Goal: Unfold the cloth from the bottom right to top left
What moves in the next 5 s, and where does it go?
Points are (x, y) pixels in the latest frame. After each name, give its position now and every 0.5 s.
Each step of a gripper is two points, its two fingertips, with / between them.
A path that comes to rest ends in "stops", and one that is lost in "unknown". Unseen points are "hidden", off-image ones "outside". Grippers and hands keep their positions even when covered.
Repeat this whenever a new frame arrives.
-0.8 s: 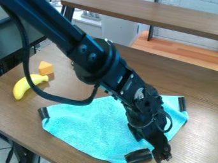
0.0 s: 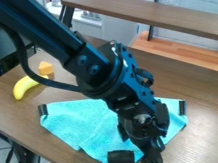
turquoise cloth with black taped corners: (112, 126) (112, 126) (112, 126) (112, 127) (112, 127) (111, 126) (112, 124) (113, 122) (114, 117) (115, 113) (116, 109)
black robot gripper: (124, 141)/(145, 162) outside outside outside outside (133, 149)/(138, 150) (126, 131)/(131, 131) (118, 107)/(123, 108) (116, 90)/(121, 91) (117, 76)/(121, 77) (116, 68)/(120, 69)

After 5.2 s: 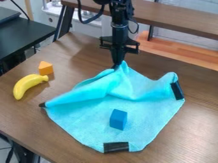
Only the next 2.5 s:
turquoise cloth with black taped corners: (116, 107) (113, 103) (114, 102) stops
black robot gripper: (116, 65)/(120, 65) (116, 57)/(120, 57) (117, 55)/(121, 55) (117, 58)/(121, 58) (116, 52)/(123, 54) (111, 50)/(126, 55)

